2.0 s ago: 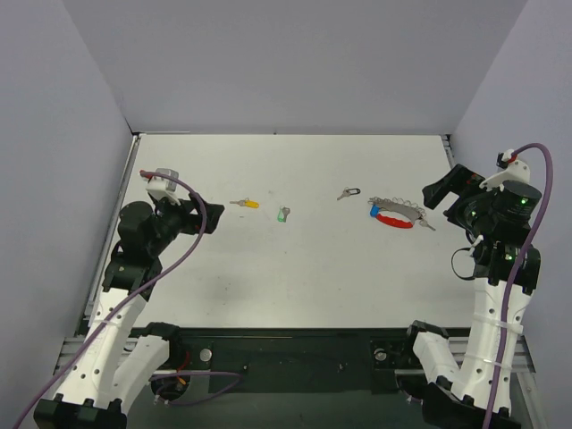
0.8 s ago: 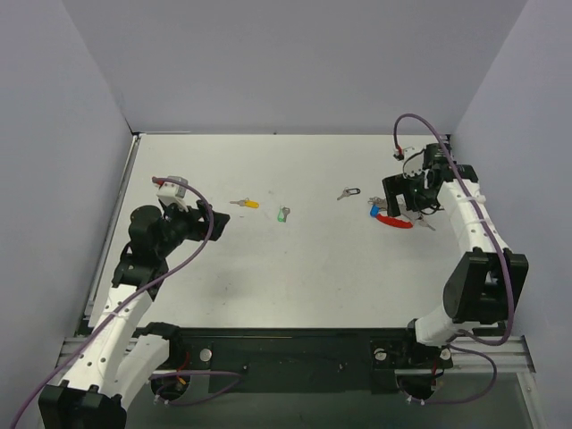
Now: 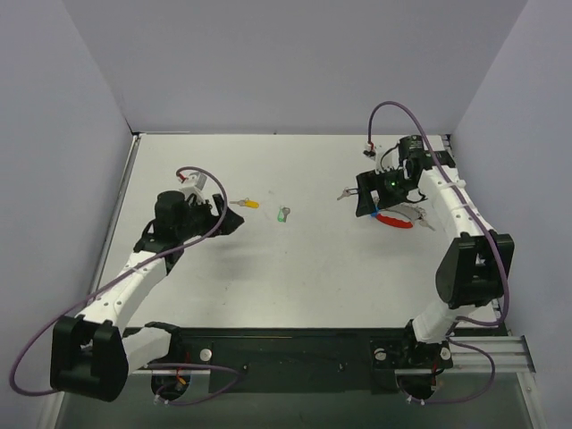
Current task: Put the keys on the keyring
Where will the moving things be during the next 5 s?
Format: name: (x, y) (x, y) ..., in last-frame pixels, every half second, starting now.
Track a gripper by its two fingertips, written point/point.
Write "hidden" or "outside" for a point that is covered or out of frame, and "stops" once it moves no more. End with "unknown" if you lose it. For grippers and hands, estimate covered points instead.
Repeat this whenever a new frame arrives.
key with green tag: (283, 214) (283, 214) (283, 214) (283, 215) (284, 215) (284, 216) (285, 213) (315, 221) (330, 248) (341, 267) (350, 283)
robot's left gripper: (223, 221)/(242, 219) (259, 191)/(278, 181) (274, 200)/(283, 193) (276, 205)/(283, 200) (278, 211)/(284, 206) (281, 210)/(282, 209) (282, 207)/(282, 207) (317, 214)/(317, 214) (342, 258)/(342, 258) (359, 274)/(359, 274) (359, 281)/(359, 281)
robot's right gripper: (358, 215)/(378, 208) (373, 219)/(393, 218) (372, 218)/(391, 215) (372, 218)/(391, 215) (372, 219)/(391, 215) (372, 219)/(391, 214) (372, 219)/(391, 215) (363, 251)/(374, 233) (381, 255)/(394, 234) (388, 256)/(404, 239) (392, 254)/(409, 238)

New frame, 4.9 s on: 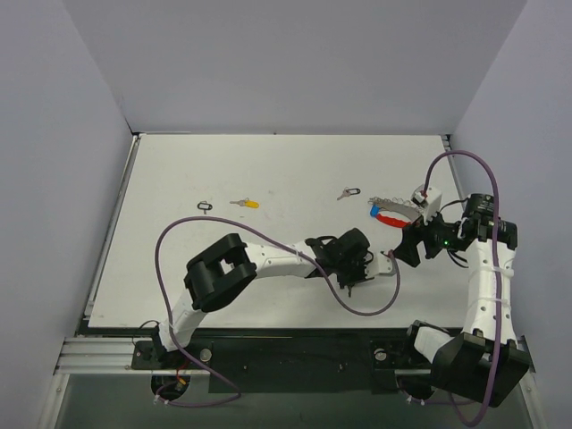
robot's left gripper: (358, 281)/(358, 281) (348, 267)/(352, 279) (282, 201)/(295, 216) (258, 220)/(275, 239) (258, 220)/(275, 239) (258, 219)/(275, 239) (258, 219)/(275, 238) (259, 220)/(274, 238) (284, 234)/(289, 247) (336, 269)/(338, 280) (354, 276)/(355, 285)
robot's right gripper: (392, 253)/(410, 237) (389, 254)/(405, 239) (377, 288)/(376, 261) (372, 286)/(366, 272) (365, 279)/(361, 267) (360, 280)/(357, 273) (359, 278)/(358, 274) (358, 279)/(358, 276) (357, 273)/(357, 271) (360, 284)/(359, 281) (360, 282)/(360, 279)

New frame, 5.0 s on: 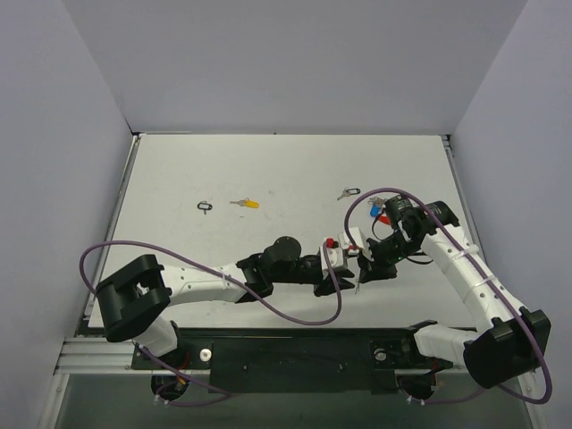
key with green tag: (357, 285) (358, 284) (357, 284) (357, 284) (354, 283) (348, 280) (348, 275) stops
robot's left gripper: (354, 276)/(355, 285) (355, 273)/(357, 281) (356, 275)/(357, 283) (356, 278)/(357, 280) (356, 280)/(356, 280) (347, 275)/(347, 275) (347, 270)/(347, 270) stops
robot's right gripper: (360, 282)/(360, 280) (361, 282)/(361, 279) (360, 280)/(359, 277) (360, 280)/(359, 277) (359, 281)/(358, 277) (359, 278)/(358, 265) (355, 276)/(352, 262) (352, 270)/(349, 263) stops

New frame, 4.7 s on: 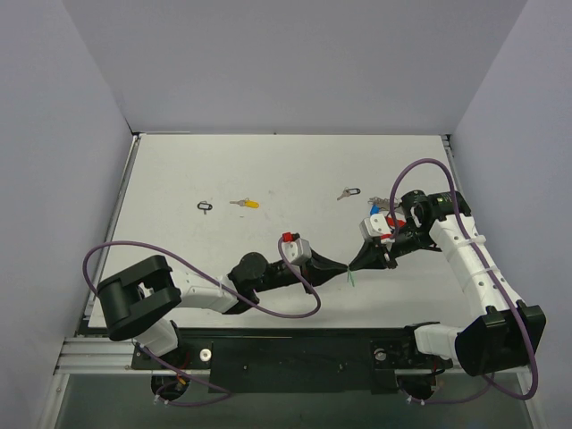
key with green tag: (350, 277) (353, 277) (366, 278) (396, 285) (403, 286) (377, 286) (353, 286) (351, 287) (349, 286) (345, 280) (341, 273)
robot's left gripper: (347, 268)/(347, 268) (340, 260)/(343, 272) (305, 247)/(311, 262) (274, 251)/(282, 269) (271, 261)/(278, 280) (302, 270)/(307, 284) (341, 271)/(344, 282) (350, 276)/(351, 282) (353, 282)/(353, 282) (343, 279)/(343, 279) (338, 264)/(338, 264)
robot's right gripper: (350, 269)/(349, 266) (351, 269)/(350, 266) (369, 276)/(369, 274) (403, 280)/(404, 278) (416, 289)/(417, 288) (373, 277)/(373, 275) (357, 283)/(356, 280) (355, 283)/(355, 281) (355, 284)/(354, 281) (359, 278)/(357, 268) (348, 271)/(343, 258)

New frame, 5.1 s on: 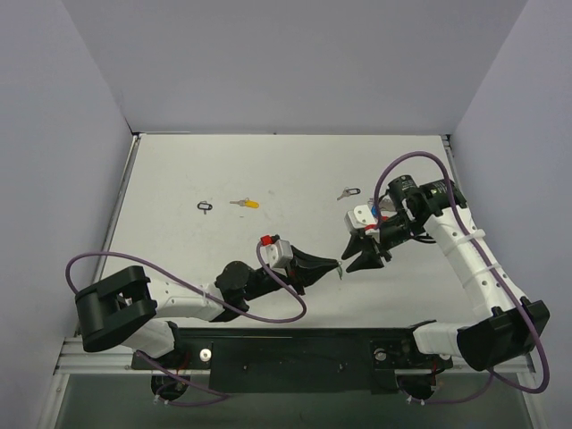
key with green tag: (340, 272) (340, 273) (346, 274) (367, 275) (380, 274) (392, 272) (388, 267) stops
robot's left gripper: (338, 263)/(338, 263) (338, 263)/(338, 263) (334, 256)/(340, 271) (294, 243)/(305, 270) (269, 267)/(275, 292) (268, 269)/(273, 295) (268, 269)/(273, 295) (268, 269)/(273, 295) (268, 268)/(273, 294) (255, 237)/(273, 261) (239, 229)/(261, 249)
robot's right gripper: (346, 270)/(342, 259) (341, 268)/(339, 263) (342, 271)/(341, 269) (381, 273)/(381, 271) (403, 282)/(404, 281) (392, 263)/(393, 262) (386, 258)/(387, 258) (385, 256)/(388, 255) (389, 250)/(392, 249) (403, 213)/(408, 211) (400, 202)/(406, 199)

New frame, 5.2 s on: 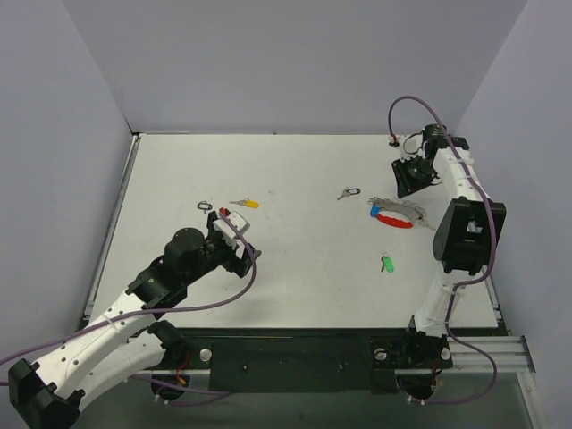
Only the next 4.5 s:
robot's right gripper: (399, 198)/(406, 195) (389, 200)/(395, 197) (387, 202)/(393, 198) (389, 207)/(394, 204) (390, 205)/(395, 202) (374, 202)/(380, 198) (370, 200)/(375, 196) (371, 201)/(375, 198) (371, 199)/(374, 197) (373, 197)/(375, 196)

